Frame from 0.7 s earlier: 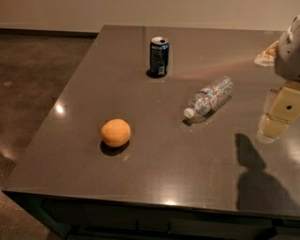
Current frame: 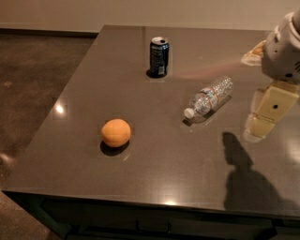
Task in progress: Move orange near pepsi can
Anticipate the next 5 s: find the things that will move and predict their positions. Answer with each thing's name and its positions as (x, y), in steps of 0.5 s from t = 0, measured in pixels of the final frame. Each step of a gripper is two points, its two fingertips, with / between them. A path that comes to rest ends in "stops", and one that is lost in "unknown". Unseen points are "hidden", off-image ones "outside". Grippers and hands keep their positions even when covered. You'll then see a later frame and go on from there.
orange: (116, 133) (116, 133) (116, 133) (116, 133) (116, 133) (116, 133) (117, 131) (119, 129) (120, 127) (132, 109) (143, 90)
robot gripper: (252, 139)/(243, 61) (212, 144)/(204, 66) (173, 154)/(166, 77) (142, 161)/(141, 88) (120, 166)/(124, 98) (109, 171)/(113, 105) (108, 165)/(110, 109) (111, 155)/(113, 113) (113, 144)/(115, 117) (123, 125)/(126, 100) (134, 102)/(138, 82)

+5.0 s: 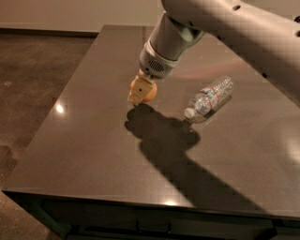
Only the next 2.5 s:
orange: (143, 90) (149, 86) (156, 83) (162, 80) (166, 79) (168, 78)
robot gripper: (134, 102)/(138, 82) (138, 95)/(146, 79) (143, 91)/(154, 76) (150, 88)/(161, 74) (153, 86)/(167, 72) (155, 86)/(171, 69)

